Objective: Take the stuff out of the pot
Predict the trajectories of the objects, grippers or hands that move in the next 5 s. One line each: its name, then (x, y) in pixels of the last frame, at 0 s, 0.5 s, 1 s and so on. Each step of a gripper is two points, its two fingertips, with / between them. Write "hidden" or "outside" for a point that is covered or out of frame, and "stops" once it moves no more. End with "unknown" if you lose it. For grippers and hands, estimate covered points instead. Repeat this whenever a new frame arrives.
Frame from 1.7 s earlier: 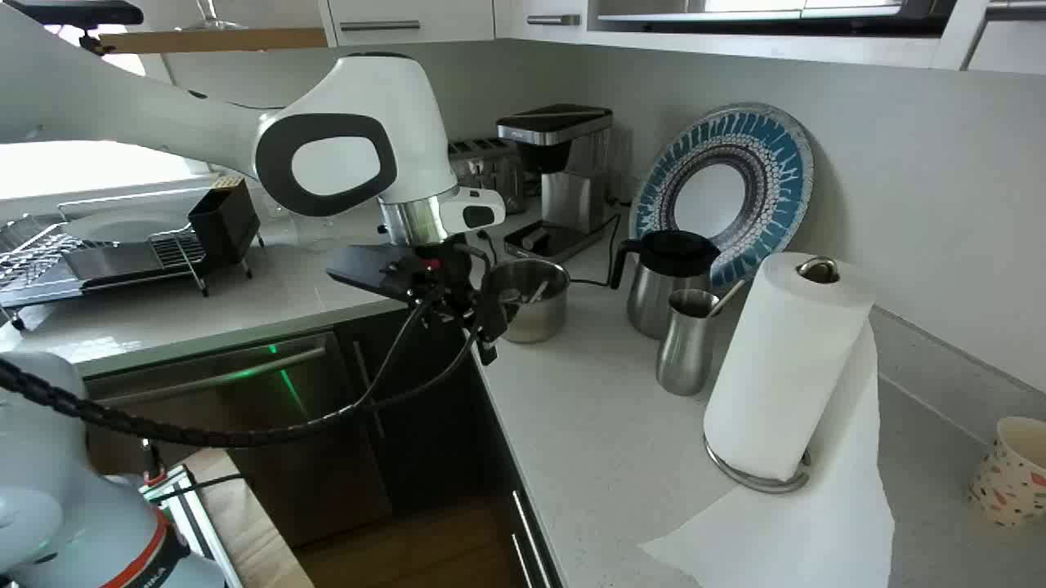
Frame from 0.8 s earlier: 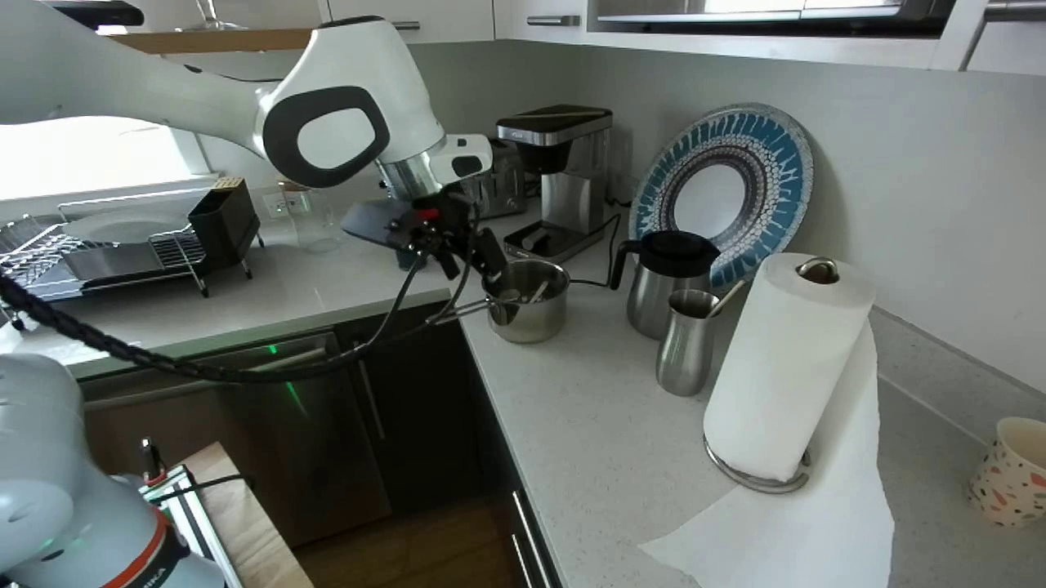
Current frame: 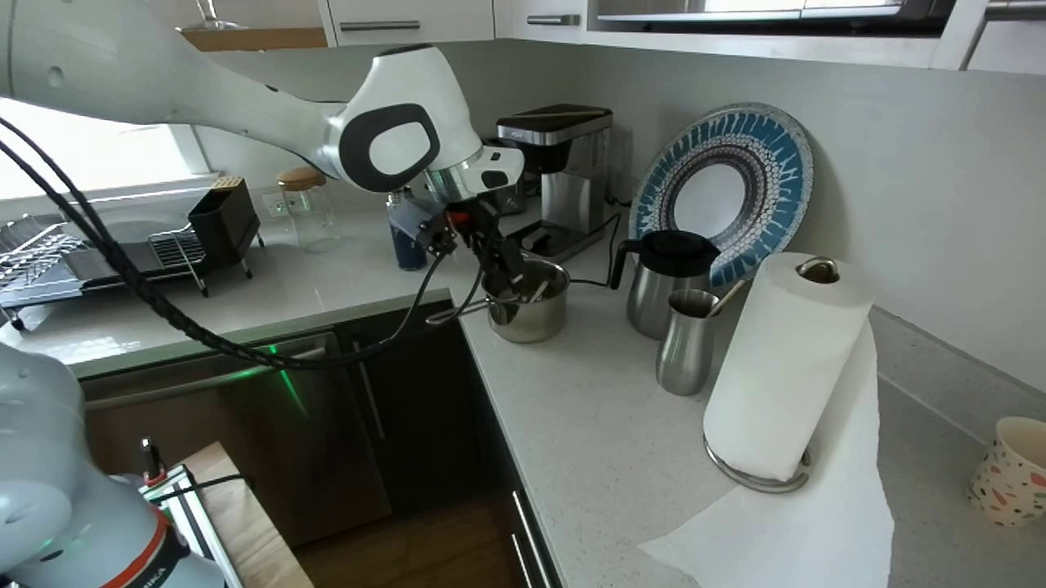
steel saucepan: (523, 301) (523, 301) (523, 301) (521, 302) (525, 303) (561, 299) (570, 301) (571, 285) (580, 265) (588, 242) (604, 249)
gripper: (520, 290)/(492, 272) (534, 315)/(514, 293) (538, 322)/(523, 299) (545, 324)/(539, 316) (550, 319)/(548, 318) (590, 297)/(589, 296) (601, 292)/(599, 292) (596, 274)/(594, 274) (601, 225)/(599, 226) (605, 213)/(604, 215) (617, 216)/(617, 218)

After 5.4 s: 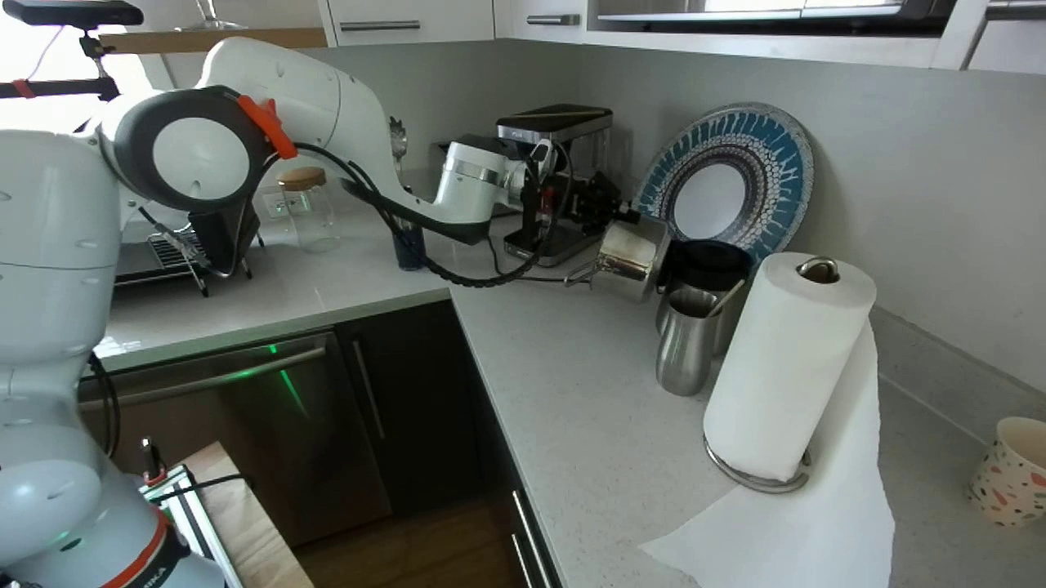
steel saucepan: (629, 256) (631, 258) (619, 238) (627, 244) (637, 232) (588, 225) (557, 277) (543, 353) (544, 354) (571, 358) (569, 336)
metal spoon: hidden hidden (585, 291) (542, 318) (531, 325) (531, 325) (531, 325) (531, 325) (531, 325) hidden hidden
shiny metal utensil: hidden hidden (588, 279) (571, 299) (572, 307) (572, 307) (572, 307) (572, 307) (572, 307) hidden hidden
small green toy: hidden hidden (585, 260) (549, 289) (543, 291) (543, 291) (543, 291) hidden hidden hidden hidden
gripper: (640, 216)/(640, 218) (641, 214)/(641, 217) (620, 191)/(620, 193) (626, 209)/(626, 211) (635, 183)/(635, 186) (603, 165)/(602, 167) (585, 244)/(584, 246) (574, 339)/(572, 340) (569, 350)/(568, 350) (600, 392)/(599, 390) (590, 368)/(589, 365)

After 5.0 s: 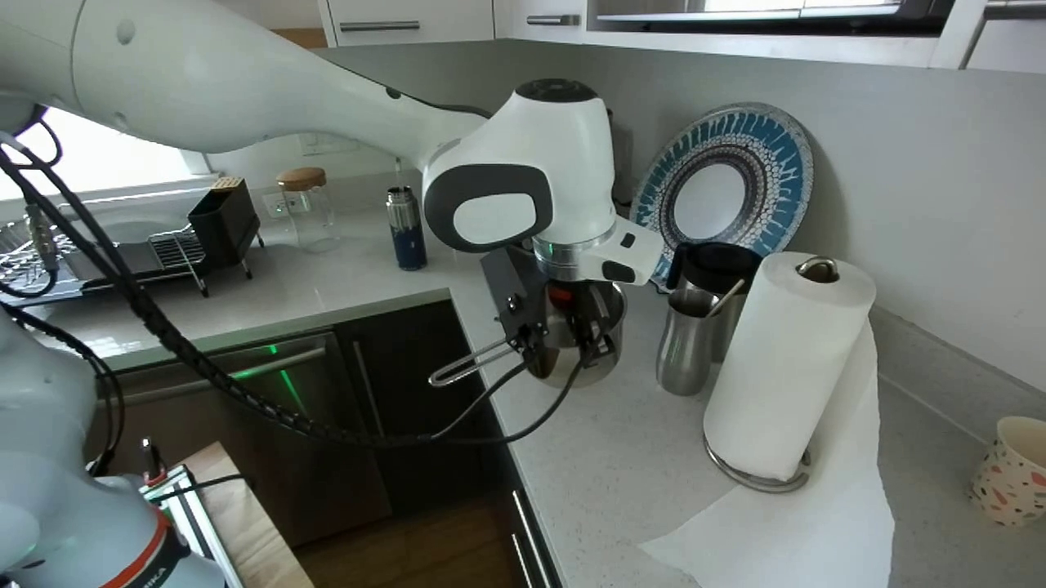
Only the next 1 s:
steel saucepan: (569, 336) (569, 366) (574, 372)
gripper: (590, 368)/(589, 365) (590, 402)/(589, 399) (589, 404)/(588, 400)

